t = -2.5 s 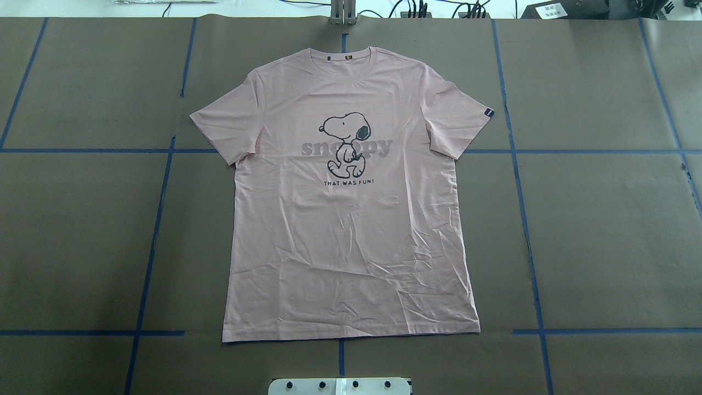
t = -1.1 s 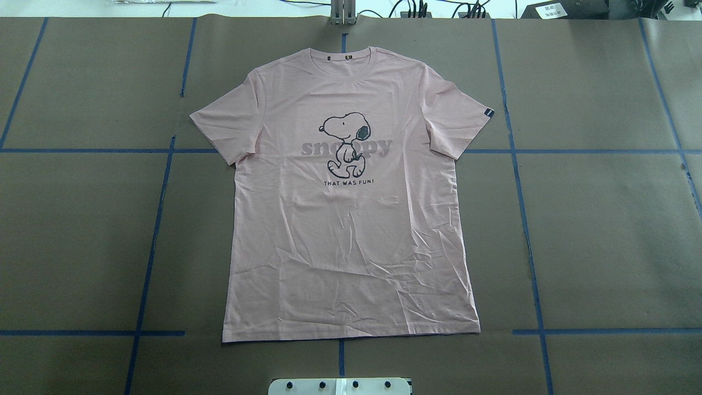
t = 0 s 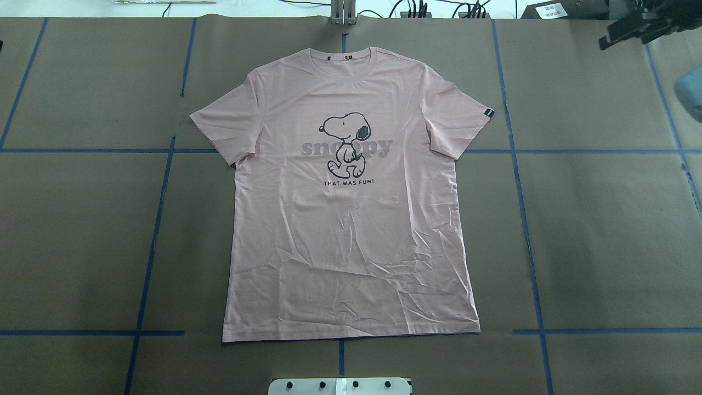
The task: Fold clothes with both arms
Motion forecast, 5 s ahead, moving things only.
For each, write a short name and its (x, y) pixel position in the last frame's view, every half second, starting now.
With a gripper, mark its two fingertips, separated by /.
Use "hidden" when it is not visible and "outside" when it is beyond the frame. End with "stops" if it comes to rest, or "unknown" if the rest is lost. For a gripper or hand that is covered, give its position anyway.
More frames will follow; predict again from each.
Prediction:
robot's left gripper: outside/(26, 61) (0, 39)/(32, 63) (0, 39)/(32, 64) outside/(32, 64) outside/(31, 64) outside/(31, 65) outside/(30, 66) outside/(30, 67) outside/(31, 67) (34, 55)/(67, 75) (125, 80)/(158, 85)
robot's right gripper: (548, 50)/(586, 50) (488, 80)/(518, 83) (477, 99)/(502, 102) (477, 107)/(500, 109) (479, 109)/(499, 111) (486, 111)/(487, 111) (464, 92)/(465, 92) (414, 91)/(415, 92) (384, 97)/(402, 98) (389, 76)/(428, 77) (472, 51)/(510, 46)

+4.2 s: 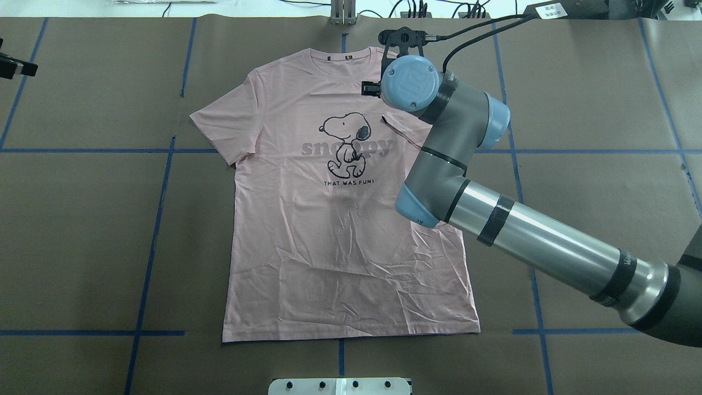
robot's left gripper: (5, 46)/(36, 70) (77, 67)/(111, 80) (156, 85)/(185, 87) (182, 100)/(207, 102) (187, 111)/(208, 112) (195, 113)/(204, 114) (208, 108)/(208, 108) (245, 94)/(245, 94) (276, 102)/(284, 102) (272, 101)/(307, 103) (250, 117)/(292, 120)
robot's right gripper: (379, 91)/(409, 92) (417, 61)/(457, 59) (515, 55)/(551, 49) (537, 63)/(573, 56) (538, 63)/(574, 56) (538, 63)/(574, 56) (538, 63)/(574, 56) (538, 63)/(574, 55) (538, 63)/(573, 56) (525, 63)/(561, 61) (495, 112)/(532, 116)

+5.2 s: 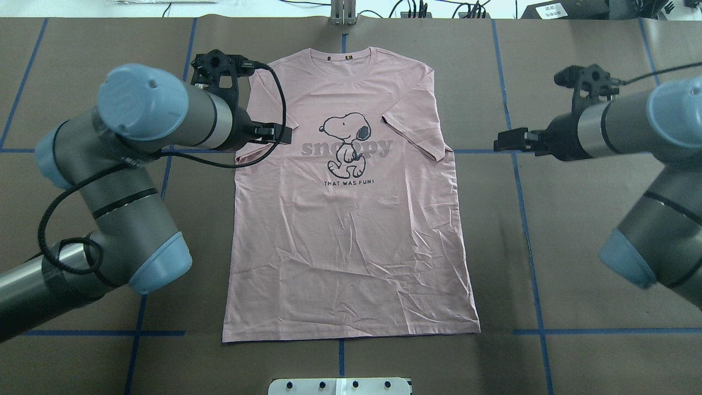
robot's left gripper: (241, 137)/(284, 140) (228, 205)/(271, 206) (232, 272)/(262, 270) (219, 307)/(248, 305) (218, 325)/(243, 323) (220, 330)/(240, 328) (222, 332)/(239, 331) (229, 333)/(233, 332) (232, 332)/(233, 332) (233, 327)/(234, 327) (233, 322)/(234, 322)
robot's right gripper: (495, 151)/(533, 155) (482, 245)/(522, 251) (467, 284)/(503, 289) (465, 288)/(500, 293) (458, 289)/(494, 295) (457, 292)/(493, 297) (456, 294)/(492, 299) (456, 294)/(492, 299) (455, 298)/(490, 303) (458, 311)/(484, 315) (465, 314)/(486, 317)

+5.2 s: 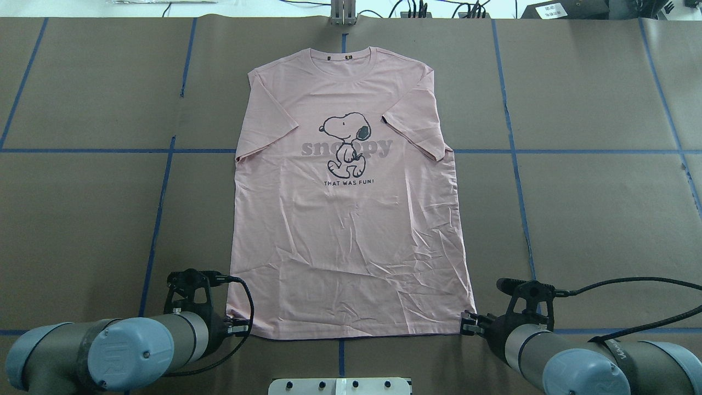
pink Snoopy T-shirt: (348, 199) (348, 199) (348, 199) (348, 199) (348, 202) (352, 218) (350, 198) (349, 180) (349, 166) (349, 161) (349, 157)
robot's left gripper: (234, 320)/(234, 320) (233, 316)/(234, 316) (233, 315)/(234, 315) (233, 315)/(234, 315) (231, 306)/(232, 306) (209, 282)/(210, 282) (213, 249)/(214, 249) (226, 161)/(227, 162) (242, 112)/(243, 113) (245, 91)/(245, 91) (229, 77)/(250, 82)
robot's right gripper: (464, 315)/(485, 318) (464, 316)/(484, 319) (466, 318)/(481, 320) (468, 319)/(469, 319) (468, 317)/(468, 317) (485, 319)/(486, 319) (478, 300)/(479, 300) (466, 214)/(468, 214) (455, 145)/(456, 145) (449, 106)/(450, 106) (454, 92)/(475, 93)

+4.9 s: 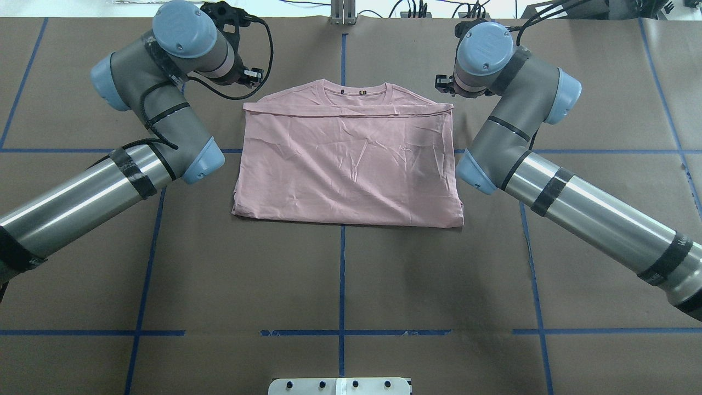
pink Snoopy T-shirt: (349, 157) (349, 157) (349, 157) (349, 157) (349, 157) (345, 156) (318, 149) (294, 139) (285, 126) stops
robot's left gripper: (234, 81)/(249, 84) (213, 79)/(251, 89) (213, 156)/(249, 162) (228, 199)/(257, 202) (237, 205)/(254, 208) (240, 201)/(240, 201) (195, 138)/(195, 138) (191, 77)/(191, 77) (178, 58)/(191, 64) (149, 47)/(184, 63) (148, 47)/(183, 63)
robot's right gripper: (455, 93)/(472, 94) (443, 92)/(482, 91) (448, 95)/(487, 94) (448, 95)/(487, 94) (448, 94)/(487, 94) (448, 95)/(487, 94) (448, 95)/(487, 95) (448, 95)/(487, 94) (432, 96)/(471, 99) (372, 124)/(404, 133) (358, 150)/(382, 156)

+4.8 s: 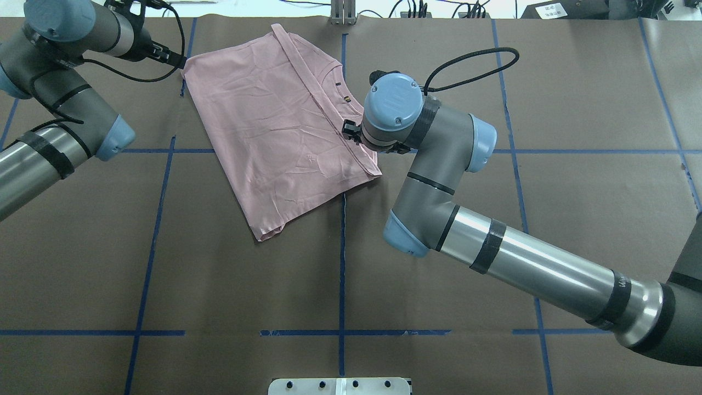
pink Snoopy T-shirt: (283, 126) (283, 126) (283, 126) (287, 130) (292, 136) (299, 143) (316, 169) (333, 196) stops
robot's left gripper: (148, 47)/(183, 63) (148, 48)/(183, 63) (148, 48)/(183, 63) (148, 48)/(183, 64) (149, 47)/(184, 62) (162, 52)/(197, 65) (200, 91)/(235, 97) (233, 202)/(271, 203) (251, 283)/(281, 279) (254, 293)/(270, 291) (255, 303)/(271, 301)
robot's right gripper: (360, 141)/(387, 148) (359, 157)/(381, 162) (360, 160)/(379, 165) (367, 164)/(371, 165) (366, 162)/(368, 163) (387, 182)/(389, 183) (391, 243)/(393, 244) (392, 265)/(395, 266) stops

